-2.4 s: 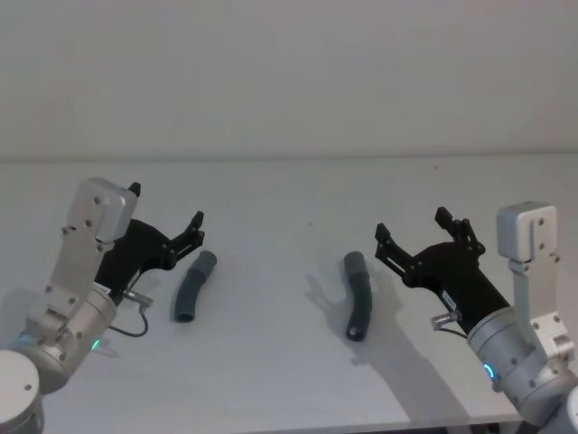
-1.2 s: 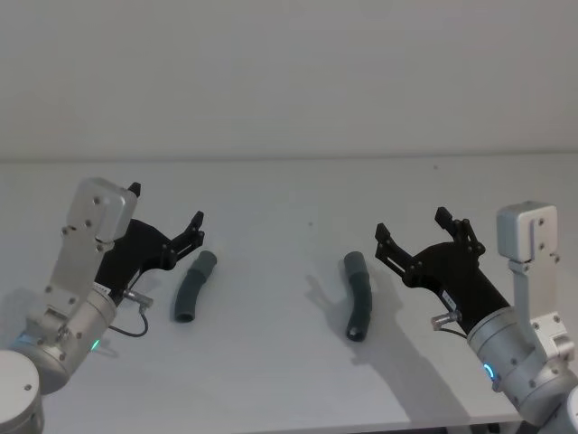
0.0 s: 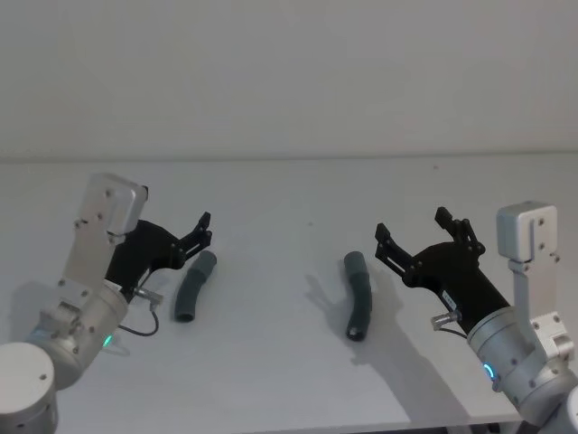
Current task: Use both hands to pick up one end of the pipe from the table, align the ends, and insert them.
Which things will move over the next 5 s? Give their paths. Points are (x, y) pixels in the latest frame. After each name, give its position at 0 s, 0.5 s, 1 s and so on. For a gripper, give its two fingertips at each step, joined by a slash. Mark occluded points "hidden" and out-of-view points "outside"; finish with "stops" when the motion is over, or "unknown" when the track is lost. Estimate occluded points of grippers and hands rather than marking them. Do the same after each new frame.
robot's left gripper: (148, 190)/(207, 217) (166, 212)/(223, 233) (180, 238)/(237, 257) (176, 250)/(233, 270) (175, 267)/(233, 281) (173, 272)/(230, 281) (172, 272)/(228, 281) (173, 268)/(228, 280) (174, 267)/(228, 282) (182, 268)/(222, 279) (193, 271)/(211, 276)

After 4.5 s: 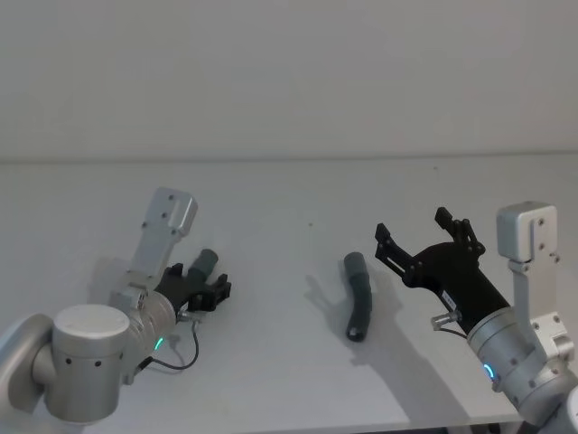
gray corrugated pipe with white connector: (196, 280) (197, 278) (198, 274) (200, 257) (209, 235) (223, 233) (225, 262) (212, 285) (204, 289) stops
robot's left gripper: (182, 268)/(222, 279) (193, 271)/(211, 276) (194, 271)/(211, 276) (195, 261)/(212, 267) (206, 221)/(223, 230) (225, 220)/(239, 233) (234, 252)/(244, 268) (216, 282)/(222, 299) (210, 281)/(215, 297) (213, 279)/(218, 296) (214, 279)/(219, 296)

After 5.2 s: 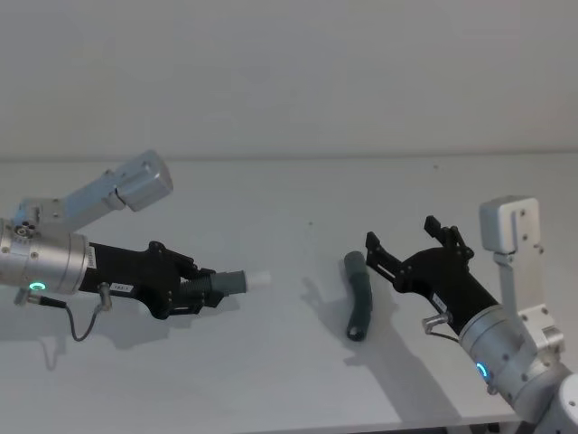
robot's right gripper: (369, 237)/(426, 219) (353, 261)/(408, 241) (347, 267)/(402, 248) (352, 275)/(406, 257) (345, 289)/(397, 267) (338, 291)/(389, 267) (340, 284)/(390, 261) (343, 286)/(394, 266) (342, 287)/(387, 270) (349, 292)/(369, 284) (352, 293)/(363, 289)

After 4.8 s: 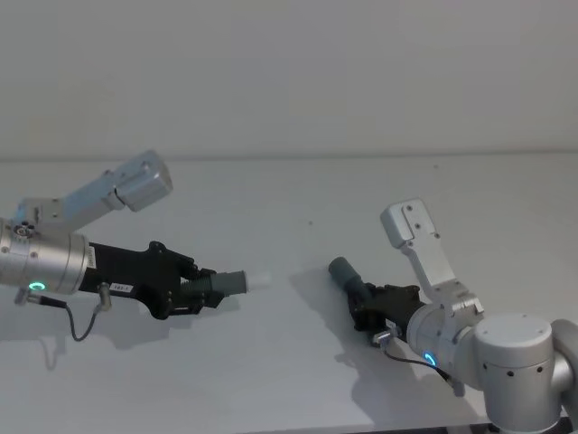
gray corrugated pipe with socket: (361, 297) (359, 288) (352, 256) (345, 223) (338, 222) (341, 238) (342, 255) (342, 270) (341, 283) (333, 289) (329, 290)
robot's right gripper: (353, 293)/(364, 288) (350, 283)/(361, 279) (345, 249)/(355, 243) (338, 225)/(347, 217) (332, 223)/(339, 211) (337, 242)/(340, 228) (346, 268)/(347, 252) (342, 280)/(342, 265) (337, 288)/(337, 273) (330, 294)/(330, 279) (325, 295)/(326, 280)

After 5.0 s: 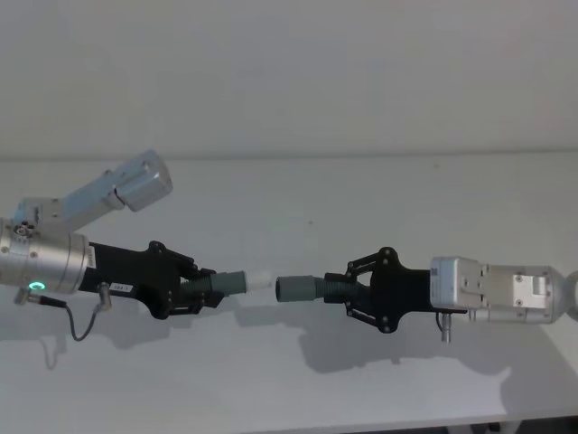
gray corrugated pipe with socket: (329, 290) (329, 291) (329, 290) (328, 288) (327, 285) (328, 284) (328, 285) (326, 284) (324, 281) stops
robot's right gripper: (325, 295)/(326, 280) (325, 296)/(325, 281) (325, 295)/(325, 281) (322, 292)/(322, 278) (322, 288)/(323, 274) (324, 290)/(325, 276) (324, 290)/(325, 276) (322, 290)/(322, 277) (320, 285)/(320, 271) stops

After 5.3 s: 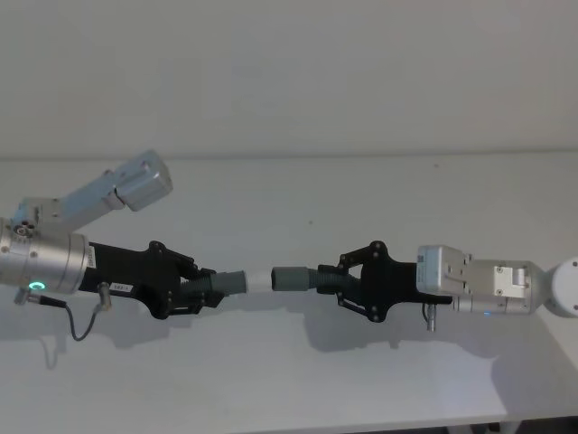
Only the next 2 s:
gray corrugated pipe with socket: (322, 281) (319, 280) (316, 280) (313, 286) (310, 292)
robot's right gripper: (318, 286)/(318, 272) (314, 285)/(315, 272) (312, 284)/(313, 271) (309, 292)/(309, 278) (303, 304)/(302, 289)

